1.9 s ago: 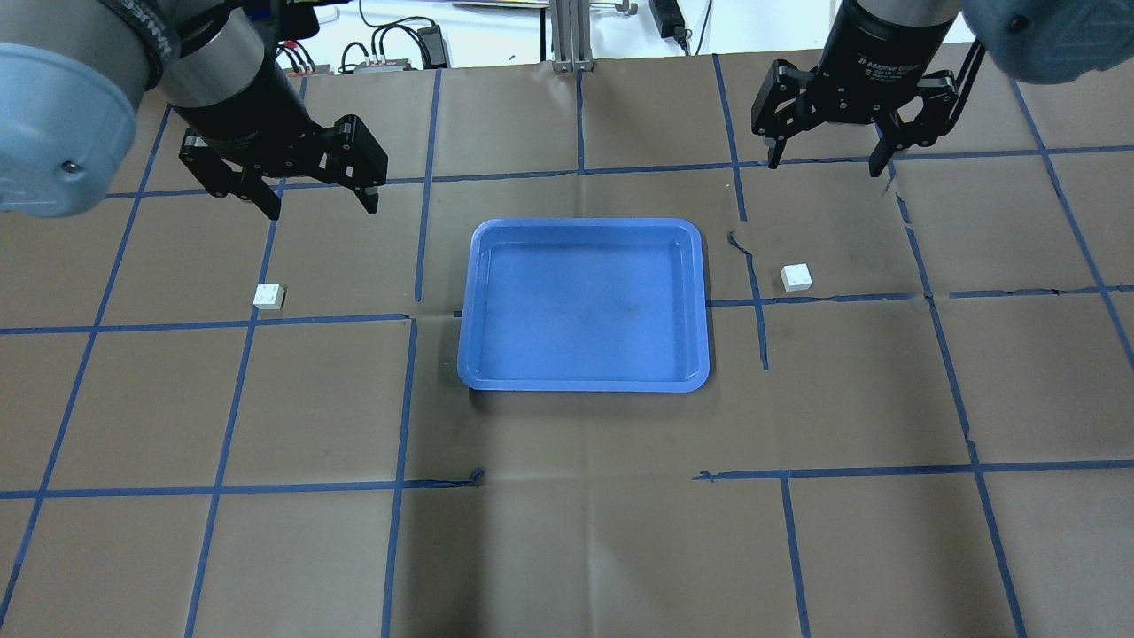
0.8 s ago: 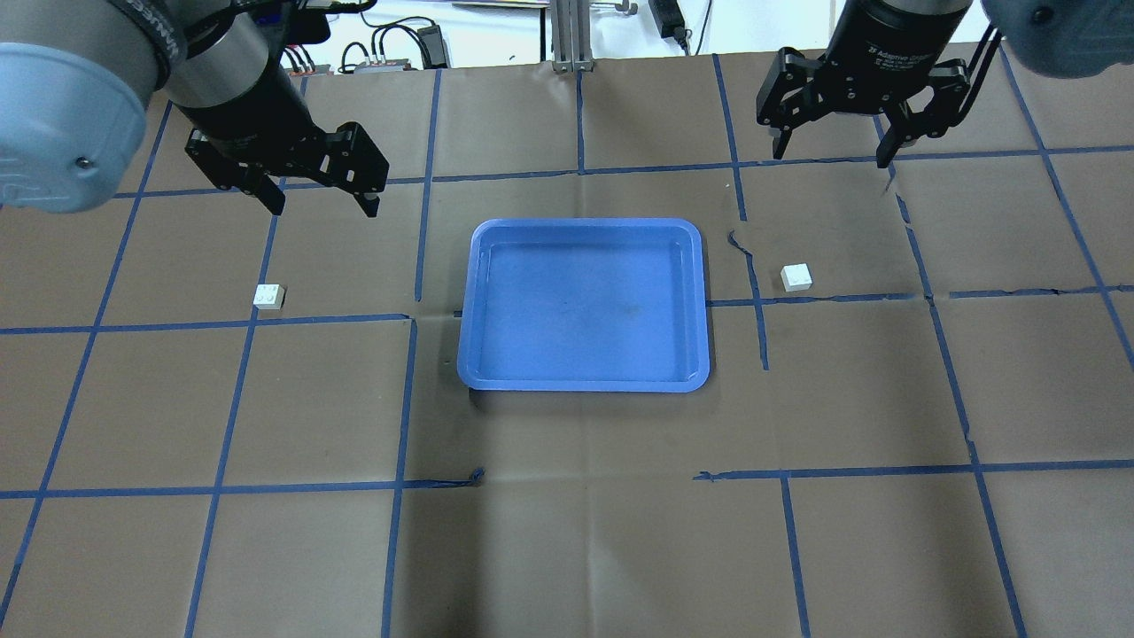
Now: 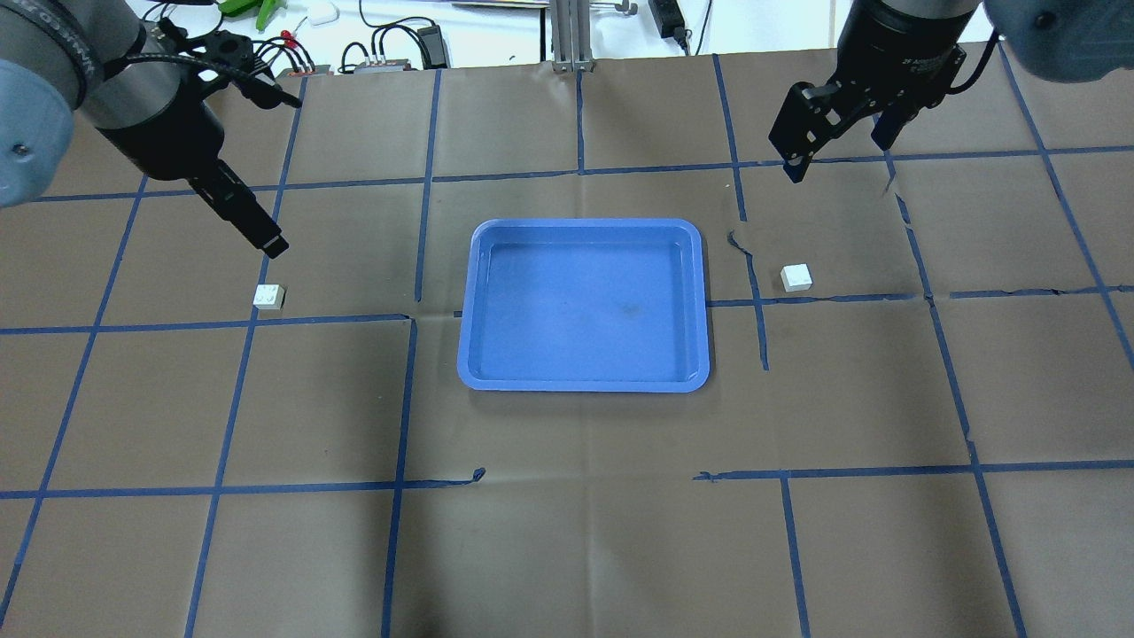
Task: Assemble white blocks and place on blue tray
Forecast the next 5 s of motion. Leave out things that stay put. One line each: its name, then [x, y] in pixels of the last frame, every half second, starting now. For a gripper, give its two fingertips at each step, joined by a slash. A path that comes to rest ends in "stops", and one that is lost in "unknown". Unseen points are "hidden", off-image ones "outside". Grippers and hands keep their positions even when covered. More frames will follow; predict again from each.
small white block: [269, 296] [269, 296] [269, 296] [269, 296] [269, 296] [269, 296] [269, 296] [272, 280] [352, 245] [463, 256] [541, 281]
robot's left gripper: [235, 205]/[278, 250] [225, 208]/[229, 264] [239, 220]/[225, 277] [266, 249]/[247, 302] [271, 270]/[254, 320] [275, 272]/[259, 321] [274, 287]/[267, 309] [274, 273]/[269, 293] [349, 235]/[344, 256] [470, 241]/[468, 261] [552, 273]/[550, 294]
robot's right gripper: [794, 175]/[874, 146] [822, 188]/[859, 129] [901, 188]/[899, 122] [914, 229]/[889, 165] [886, 255]/[853, 198] [858, 261]/[833, 208] [829, 281]/[807, 230] [812, 302]/[792, 251] [809, 302]/[791, 252] [802, 295]/[789, 258] [798, 289]/[789, 263]

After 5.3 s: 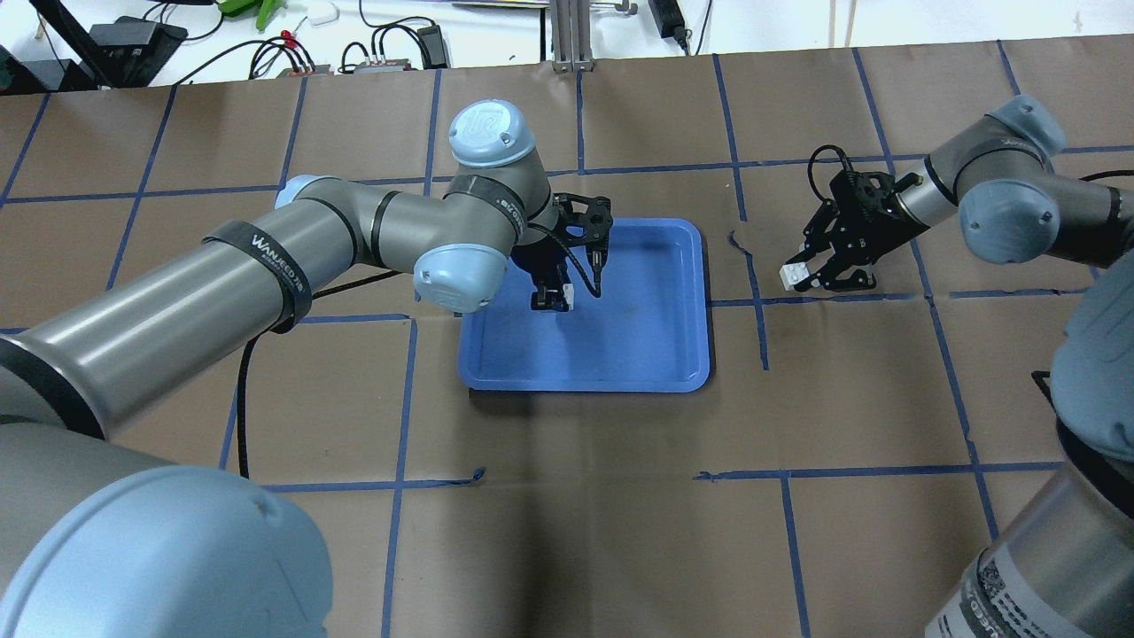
small white block: [796, 276] [796, 269] [806, 237] [787, 224] [734, 239] [671, 262] [608, 285] [600, 292] [600, 297] [599, 302] [596, 307]
robot's left gripper: [562, 285]/[560, 305] [571, 294]/[569, 315] [569, 263]/[564, 308] [496, 228]/[495, 289] [375, 211]/[392, 276] [307, 210]/[367, 257] [284, 221]/[371, 233] stops
robot's right gripper: [797, 287]/[790, 267] [799, 281]/[792, 260] [809, 247]/[804, 226] [797, 234]/[793, 212] [718, 249]/[715, 227] [641, 275]/[641, 253] [599, 298]/[600, 276] [599, 310]/[600, 288] stops

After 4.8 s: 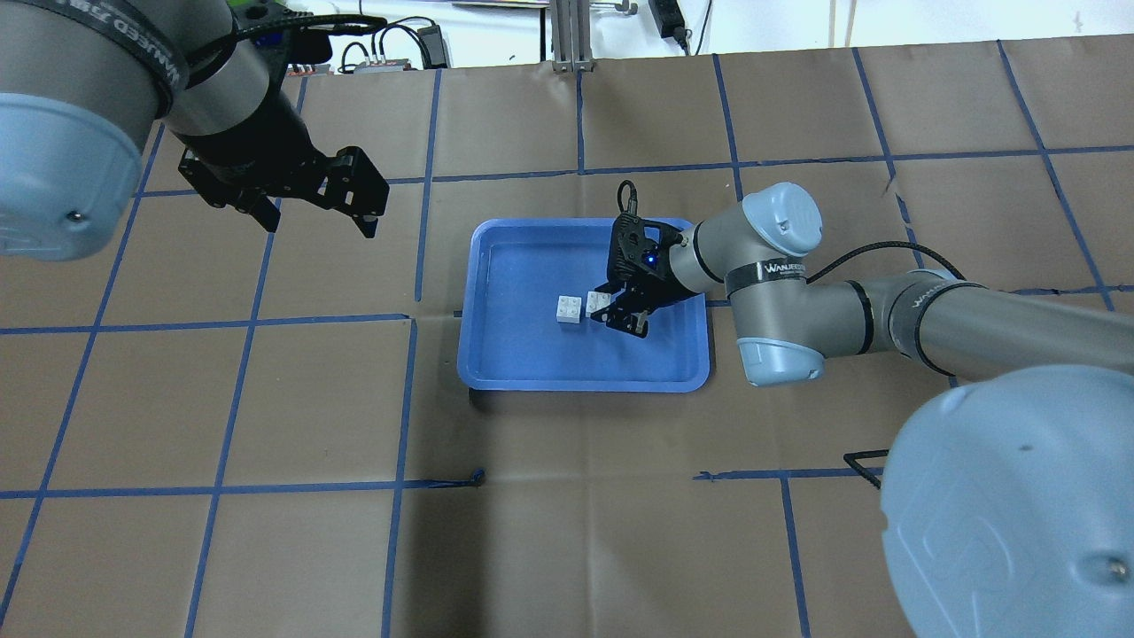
robot's right gripper: [596, 316]/[599, 295] [592, 321]/[594, 299] [590, 323]/[593, 302] [590, 326]/[592, 304] [590, 325]/[592, 303] [590, 324]/[592, 303] [590, 326]/[593, 301] [591, 333]/[595, 293] [593, 330]/[601, 275] [604, 308]/[616, 256] [636, 292]/[662, 244]

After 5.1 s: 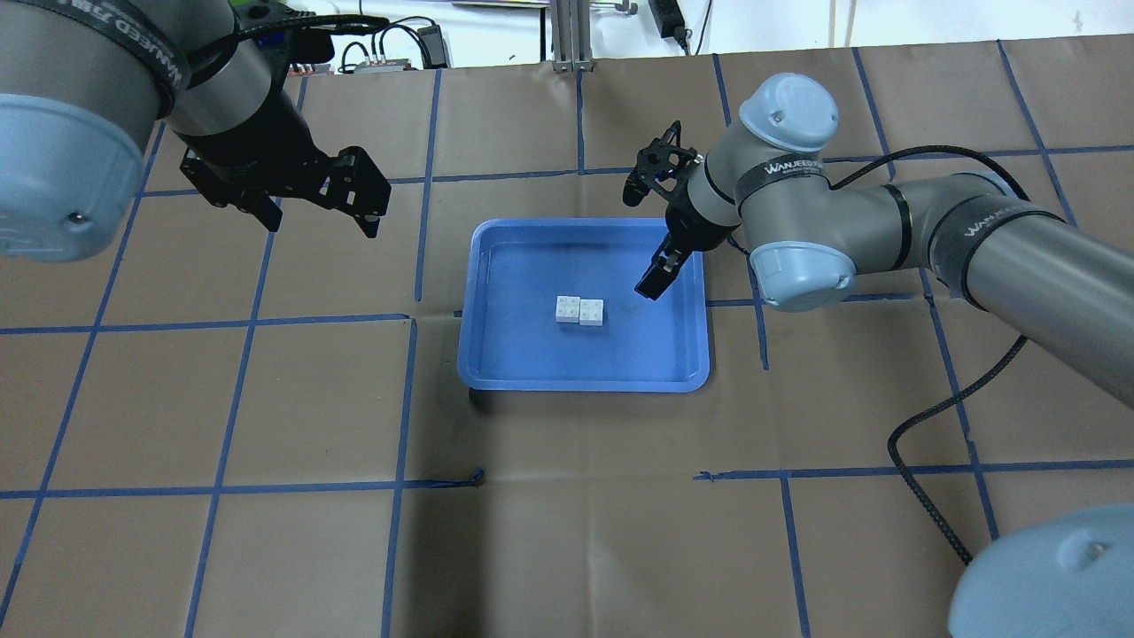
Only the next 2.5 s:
robot's right gripper: [641, 290]/[670, 244] [668, 259]/[714, 223] [703, 224]/[767, 202] [732, 202]/[810, 192] [768, 186]/[858, 177] [770, 184]/[861, 175]

